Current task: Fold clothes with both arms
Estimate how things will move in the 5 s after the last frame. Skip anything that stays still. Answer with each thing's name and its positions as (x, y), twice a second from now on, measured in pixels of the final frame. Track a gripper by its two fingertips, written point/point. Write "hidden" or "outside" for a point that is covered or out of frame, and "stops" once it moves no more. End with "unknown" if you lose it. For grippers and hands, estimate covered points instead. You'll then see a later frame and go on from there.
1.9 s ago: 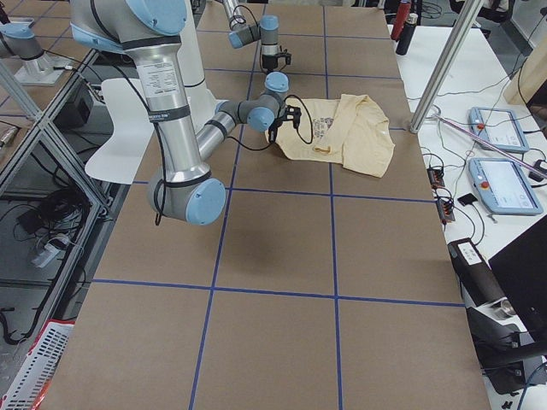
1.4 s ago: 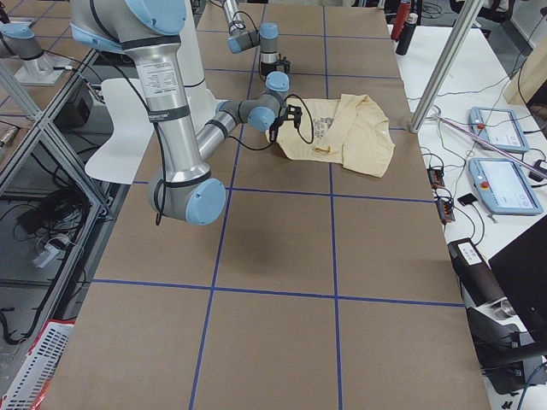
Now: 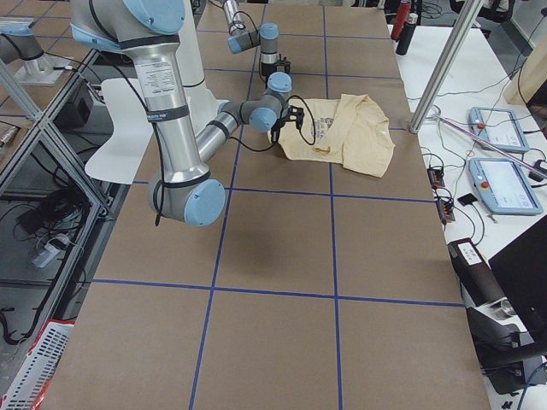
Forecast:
cream printed shirt: (335, 133) (335, 133) (335, 133) (335, 133) (335, 133) (335, 133) (327, 131) (322, 130) (320, 130) (319, 131) (324, 131)
robot's left gripper: (269, 99)/(269, 104) (270, 99)/(270, 103) (271, 99)/(271, 103) (271, 100)/(271, 104) (274, 101)/(274, 102) (276, 98)/(276, 98) (270, 89)/(270, 89) (251, 88)/(251, 88) (246, 87)/(246, 87) (273, 77)/(273, 78) (313, 70)/(313, 70)
robot's right gripper: (274, 142)/(274, 142) (275, 141)/(275, 142) (275, 141)/(275, 142) (275, 141)/(275, 141) (275, 141)/(275, 141) (275, 140)/(275, 141) (269, 136)/(269, 136) (243, 136)/(243, 137) (247, 131)/(246, 132) (284, 123)/(284, 124) (319, 130)/(319, 130)

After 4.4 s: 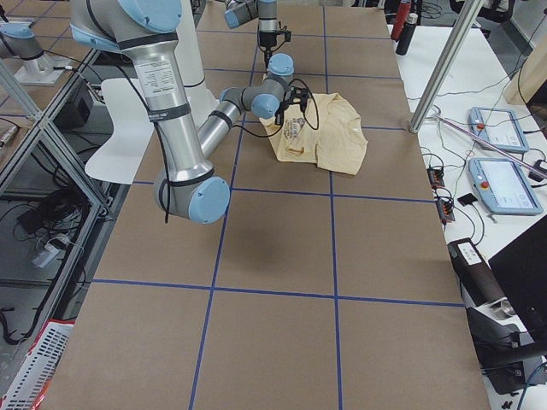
cream printed shirt: (319, 131) (324, 131) (328, 131) (333, 132) stops
robot's left gripper: (268, 79)/(268, 79) (309, 72)/(309, 72) (332, 71)/(332, 71) (342, 85)/(342, 85) (347, 93)/(347, 93) (348, 97)/(348, 97) (347, 99)/(347, 99) (347, 99)/(347, 99) (348, 99)/(348, 99) (347, 84)/(349, 89) (343, 71)/(346, 75)
robot's right gripper: (278, 124)/(278, 124) (316, 129)/(316, 130) (342, 132)/(342, 133) (360, 142)/(360, 143) (359, 145)/(359, 146) (357, 151)/(357, 152) (357, 158)/(357, 158) (358, 158)/(358, 158) (358, 155)/(358, 155) (355, 143)/(356, 155) (330, 138)/(328, 156)

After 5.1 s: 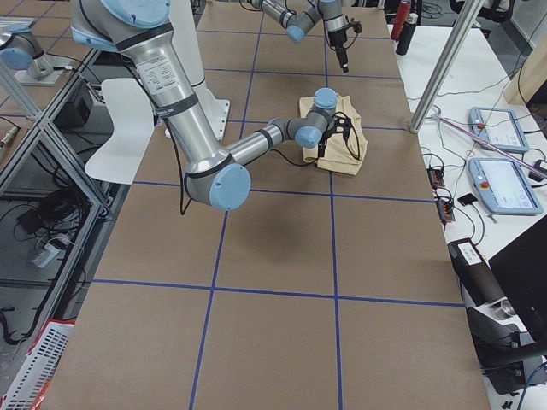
cream printed shirt: (333, 133) (333, 133) (333, 133) (333, 133) (333, 133) (324, 132) (304, 129) (281, 126) stops
robot's left gripper: (343, 70)/(346, 74) (343, 69)/(346, 73) (342, 69)/(345, 74) (342, 69)/(345, 74) (342, 70)/(345, 74) (342, 69)/(345, 74) (343, 69)/(346, 73) (343, 67)/(346, 72) (341, 67)/(343, 73) (321, 77)/(323, 81) (302, 93)/(305, 98)
robot's right gripper: (323, 139)/(321, 156) (313, 147)/(310, 164) (312, 148)/(308, 163) (309, 151)/(307, 159) (306, 152)/(306, 152) (294, 144)/(293, 144) (266, 128)/(266, 129) (245, 113)/(244, 113) (256, 108)/(253, 115) (299, 107)/(294, 123) (312, 114)/(307, 130)

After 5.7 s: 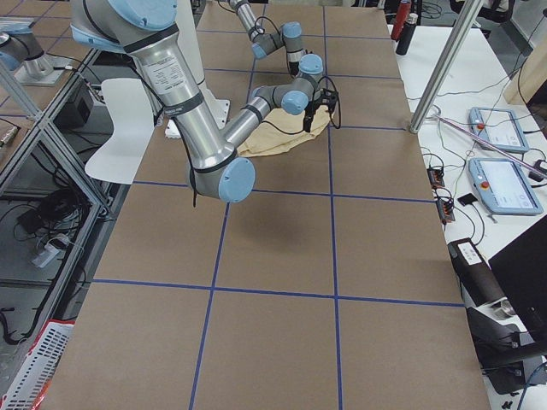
cream printed shirt: (281, 126) (281, 126) (281, 126) (282, 125) (288, 124) (293, 123) (301, 121) (310, 120) stops
robot's left gripper: (301, 95)/(303, 100) (301, 96)/(303, 101) (301, 98)/(303, 101) (303, 99)/(303, 99) (308, 96)/(308, 96) (320, 97)/(320, 97) (337, 101)/(337, 101) (349, 103)/(349, 103) (353, 97)/(355, 99) (349, 70)/(353, 74) (344, 63)/(348, 67)
robot's right gripper: (313, 115)/(308, 132) (313, 116)/(308, 133) (314, 117)/(309, 134) (315, 118)/(310, 135) (315, 119)/(311, 135) (315, 120)/(310, 137) (313, 121)/(309, 137) (313, 122)/(308, 138) (310, 123)/(305, 138) (305, 117)/(302, 132) (287, 119)/(287, 132)

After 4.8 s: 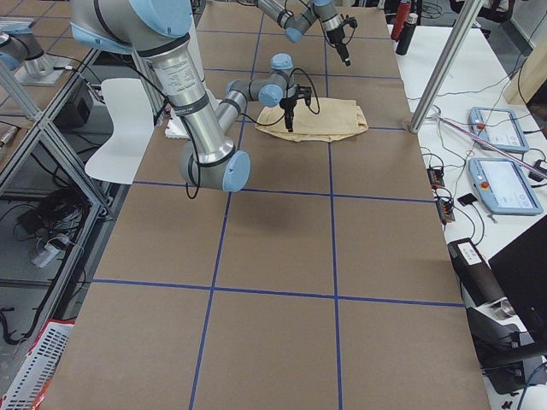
robot's right gripper: (292, 118)/(291, 132) (280, 124)/(282, 136) (278, 127)/(280, 139) (277, 126)/(280, 137) (276, 125)/(279, 137) (274, 127)/(277, 138) (277, 129)/(280, 140) (281, 132)/(283, 143) (283, 135)/(285, 146) (288, 131)/(291, 143) (299, 125)/(302, 136)

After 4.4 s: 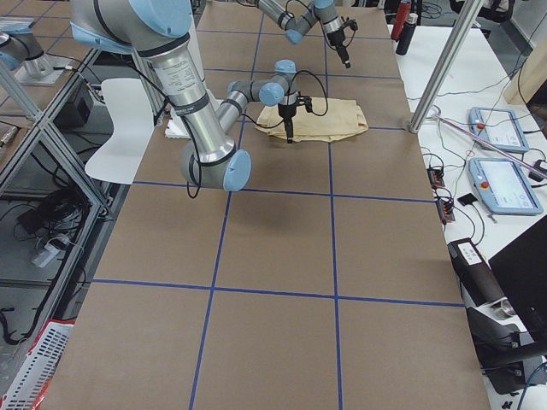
robot's right gripper: (287, 132)/(289, 143) (297, 125)/(301, 136) (304, 129)/(308, 140) (308, 131)/(312, 143) (310, 136)/(313, 148) (310, 140)/(313, 151) (321, 127)/(325, 138) (330, 131)/(335, 142) (330, 134)/(335, 145) (332, 138)/(337, 148) (337, 145)/(343, 157)

